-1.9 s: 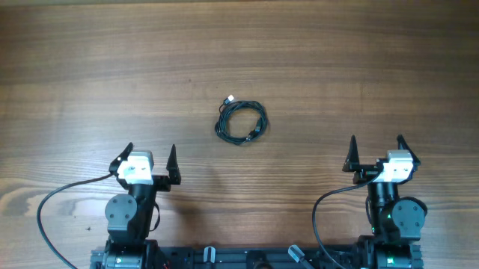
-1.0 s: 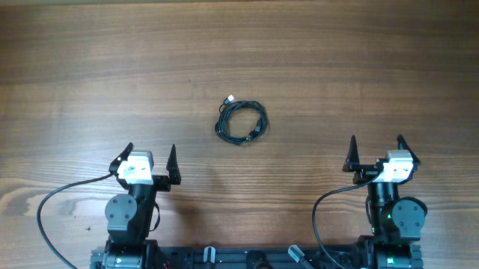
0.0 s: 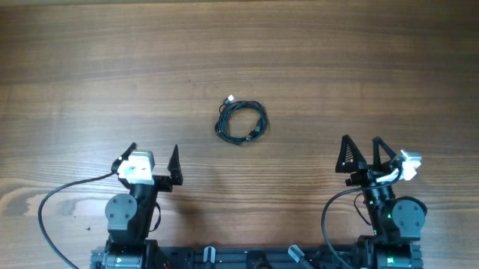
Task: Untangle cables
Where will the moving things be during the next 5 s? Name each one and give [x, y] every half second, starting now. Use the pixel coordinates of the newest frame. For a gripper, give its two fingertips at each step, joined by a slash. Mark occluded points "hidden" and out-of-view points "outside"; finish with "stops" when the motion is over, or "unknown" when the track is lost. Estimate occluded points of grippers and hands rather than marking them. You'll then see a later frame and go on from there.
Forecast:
black cable bundle: [241, 121] [241, 121] [241, 121] [241, 121] [241, 121] [241, 121] [241, 121] [243, 117] [249, 64] [245, 47] [239, 44]
robot's left gripper: [136, 144]/[175, 146] [153, 101]/[195, 106] [187, 40]/[233, 48] [193, 71]/[230, 68] [220, 83]/[248, 99] [233, 78]/[249, 105] [236, 87]/[248, 108] [242, 102]/[242, 102] [239, 38]/[239, 38] [234, 14]/[234, 14] outside
robot's right gripper: [344, 137]/[373, 138] [360, 99]/[402, 100] [382, 15]/[436, 13] [343, 43]/[380, 52] [327, 59]/[365, 64] [318, 65]/[357, 67] [318, 65]/[358, 68] [318, 64]/[357, 67] [315, 55]/[353, 54] [281, 49]/[312, 44] [239, 61]/[266, 51]

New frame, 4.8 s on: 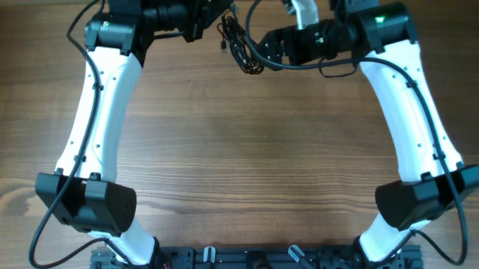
black cable bundle: [241, 44] [237, 43] [219, 54] [197, 66] [201, 46] [187, 48] [173, 49] [159, 51] [168, 52] [177, 53] [244, 39]
robot's left gripper: [231, 2]/[231, 1] outside outside outside outside outside outside outside outside outside [56, 21]/[56, 21]
robot's right gripper: [252, 56]/[280, 48] [228, 69]/[258, 58] [227, 64]/[257, 53] [203, 75]/[234, 57] [196, 51]/[229, 37] [208, 11]/[240, 20] [198, 26]/[226, 36] [184, 42]/[214, 48] [169, 59]/[202, 58] [185, 68]/[186, 67] [249, 44]/[250, 44]

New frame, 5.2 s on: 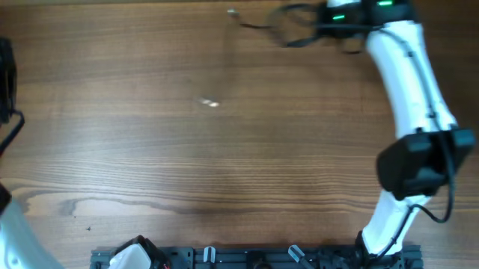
black cable bundle: [286, 30] [374, 31] [315, 53] [281, 67] [286, 72] [275, 73] [214, 75] [174, 93] [189, 84] [194, 81] [173, 90]
robot's left gripper: [4, 40]/[4, 40] [65, 39]/[73, 22] [228, 28]/[254, 29] [249, 25]/[269, 48] [266, 34]/[284, 57] [274, 51]/[274, 51] [173, 30]/[173, 30] [170, 25]/[170, 25] [191, 23]/[191, 23] [196, 20]/[196, 20] [154, 17]/[154, 17]
robot's right gripper: [328, 22]/[329, 22] [395, 14]/[396, 14] [310, 39]/[310, 39] [291, 51]/[291, 51] [309, 62]/[309, 62] [318, 62]/[318, 62] [309, 53]/[321, 52] [285, 57]/[316, 55] [224, 83]/[247, 66] [205, 110]/[211, 82] [203, 66]/[229, 53]

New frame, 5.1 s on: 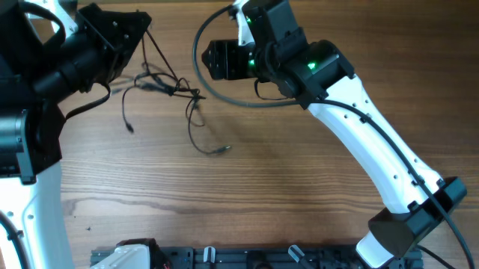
black cable bundle: [168, 93] [173, 94] [178, 100] [182, 97] [185, 75] [197, 46] [208, 53] [194, 98] [181, 98] [189, 96] [187, 109]
robot's left gripper: [148, 18]/[148, 18] [144, 25]/[144, 25] [171, 36]/[171, 36] [172, 36]/[172, 36] [168, 50]/[168, 50] [164, 64]/[164, 64] [147, 53]/[147, 53] [81, 82]/[81, 82] [156, 49]/[157, 49] stops
robot's right gripper: [204, 59]/[234, 55] [206, 66]/[222, 98] [193, 71]/[203, 97] [201, 89]/[202, 89] [192, 51]/[193, 51] outside [247, 19]/[248, 19] [380, 37]/[380, 37] [278, 58]/[319, 67] [205, 69]/[239, 71] [179, 93]/[213, 93]

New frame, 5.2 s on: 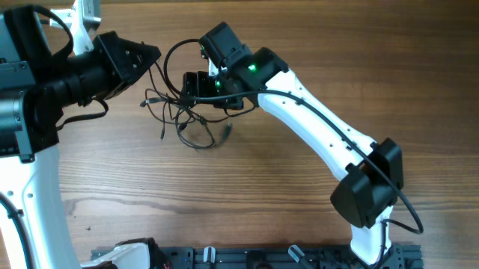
black cable bundle: [186, 114] [184, 117] [201, 107] [218, 97] [224, 91] [213, 91] [151, 117] [79, 152] [127, 144] [202, 136] [261, 129]
robot's left gripper: [158, 52]/[158, 52] [157, 52]/[157, 52] [148, 63]/[148, 63] [113, 76]/[113, 76] [29, 105]/[29, 105] outside outside outside [158, 48]/[158, 48] [257, 72]/[286, 68] [175, 56]/[220, 44]
robot's right gripper: [181, 98]/[214, 102] [187, 105]/[210, 108] [207, 94]/[207, 94] [300, 71]/[301, 71] [364, 52]/[365, 52] [410, 46]/[410, 47] outside [466, 49]/[466, 49] [373, 53]/[373, 53] [352, 59]/[361, 60] [304, 77]/[335, 80]

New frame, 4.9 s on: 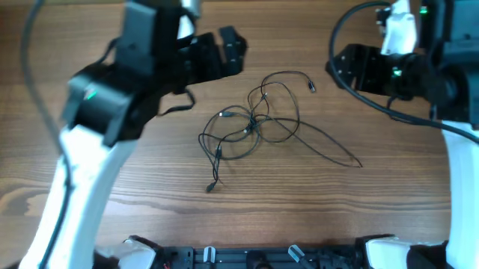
black cable bundle: [261, 129] [261, 129] [261, 129] [260, 129] [258, 128] [253, 129] [247, 133] [247, 136] [253, 133] [258, 132] [259, 133]
robot's left gripper: [195, 54]/[239, 43] [154, 70]/[201, 56] [149, 93]/[196, 80] [147, 95]/[195, 82] [146, 98]/[194, 85] [145, 100]/[193, 87] [155, 92]/[202, 81] [233, 83]/[268, 83] [221, 83]/[255, 80] [238, 98]/[273, 100] [233, 98]/[261, 99]
robot's right gripper: [322, 68]/[354, 73] [252, 121]/[278, 122] [251, 119]/[263, 128] [251, 125]/[262, 134] [253, 121]/[261, 128] [255, 128]/[256, 128] [252, 114]/[252, 115] [257, 113]/[258, 113] [266, 110]/[266, 110] stops

